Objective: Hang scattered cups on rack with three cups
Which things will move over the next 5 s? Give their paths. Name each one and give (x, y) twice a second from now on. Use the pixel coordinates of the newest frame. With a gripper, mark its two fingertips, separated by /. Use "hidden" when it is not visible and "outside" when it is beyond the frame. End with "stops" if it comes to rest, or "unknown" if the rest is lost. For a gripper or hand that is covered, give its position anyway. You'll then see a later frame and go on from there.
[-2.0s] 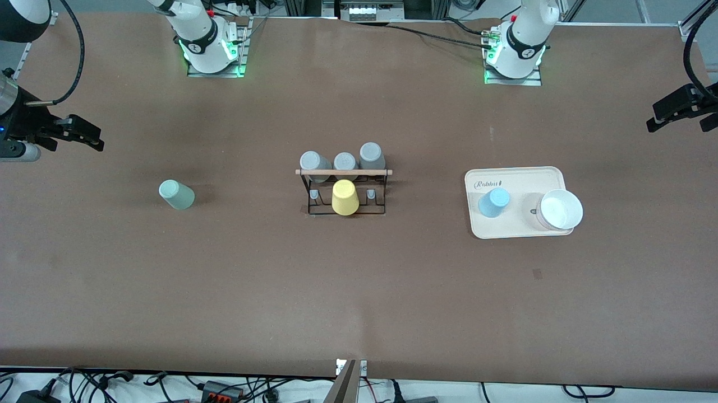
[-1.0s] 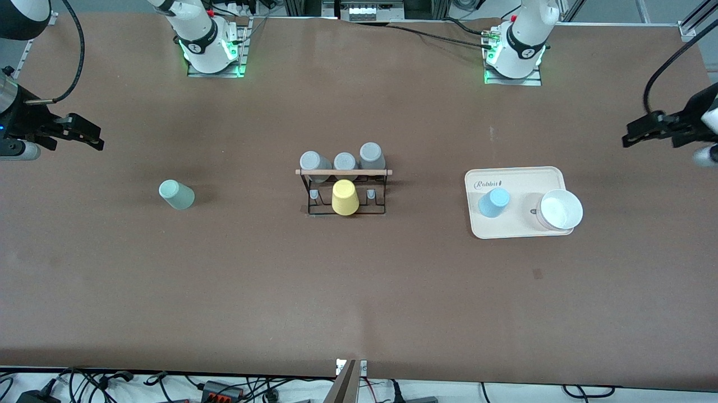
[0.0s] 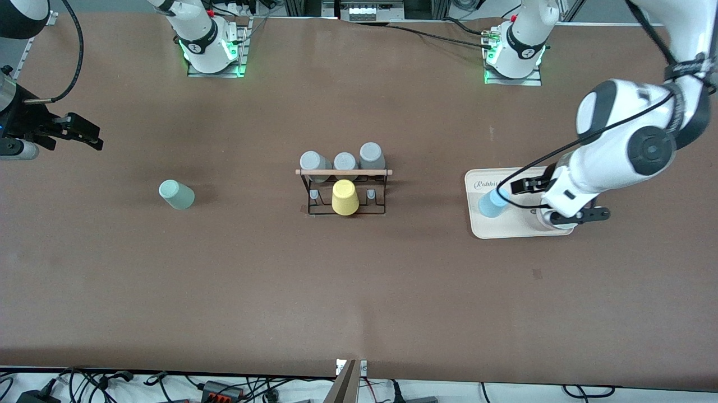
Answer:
light blue cup: (494, 203) (494, 203) (494, 203) (494, 203) (496, 208) (484, 212) (443, 207) (404, 197) (380, 191) hidden hidden
robot's left gripper: (514, 191)/(548, 188) (489, 198)/(519, 193) (483, 199)/(511, 194) (486, 199)/(508, 195) (491, 203)/(511, 200) (480, 207)/(502, 201) (429, 192)/(451, 183) (384, 181)/(405, 170) (367, 184)/(387, 173) (363, 186)/(382, 175) (362, 189)/(381, 178)

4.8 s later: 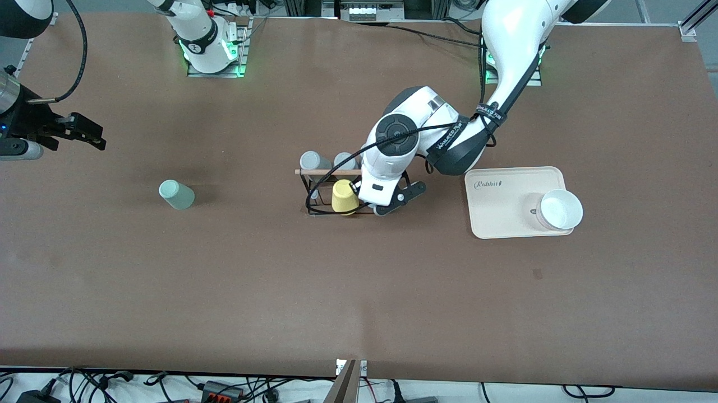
robot's left gripper: (363, 189)/(382, 178) (362, 190)/(381, 180) (360, 191)/(379, 180) (357, 193)/(380, 180) (380, 204)/(404, 188) (444, 221)/(474, 200) (501, 217)/(536, 199) (557, 189)/(600, 180) (613, 152)/(660, 151) (627, 134)/(676, 136) (631, 134)/(680, 134)
robot's right gripper: (58, 146)/(102, 146) (58, 146)/(102, 146) (58, 146)/(102, 146) (59, 147)/(102, 146) (59, 147)/(102, 147) (59, 147)/(102, 147) (61, 149)/(104, 149) (62, 153)/(105, 153) (68, 158)/(109, 157) (91, 170)/(129, 170) (125, 193)/(158, 192)

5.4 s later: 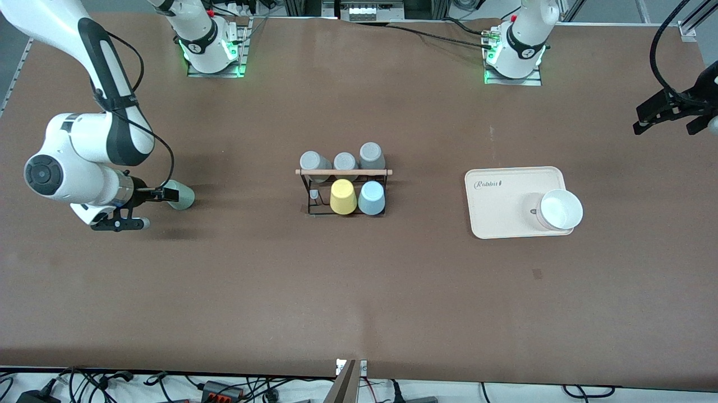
mint green cup: (176, 195) (176, 195) (178, 195) (201, 200) (224, 205) (270, 199) (308, 193) (316, 195) stops
robot's right gripper: (144, 198)/(174, 198) (156, 193)/(185, 193) (160, 191)/(186, 191) (156, 195)/(177, 194) (195, 199)/(218, 199) (255, 189)/(279, 191) (299, 180)/(322, 185) (302, 186)/(324, 191) (303, 188)/(324, 194) (291, 194)/(321, 205) (216, 203)/(250, 215)

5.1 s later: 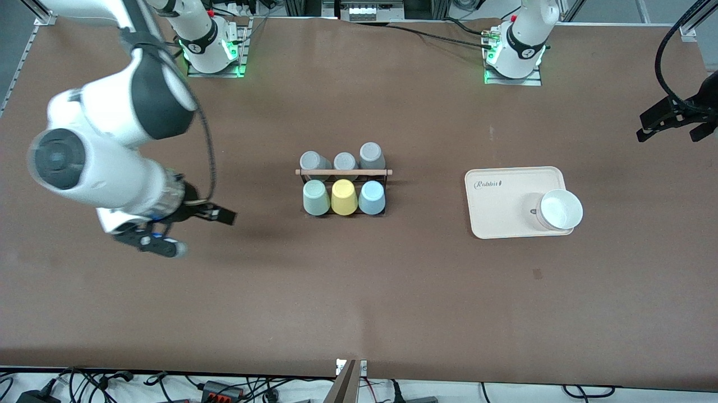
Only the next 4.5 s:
robot's right gripper: (193, 209)/(229, 219) (115, 216)/(154, 221) (36, 207)/(83, 206) (44, 188)/(88, 188) (58, 165)/(101, 165) (58, 162)/(101, 161) (59, 161)/(102, 160) (58, 157)/(101, 157) (54, 151)/(97, 151) (55, 150)/(98, 149)

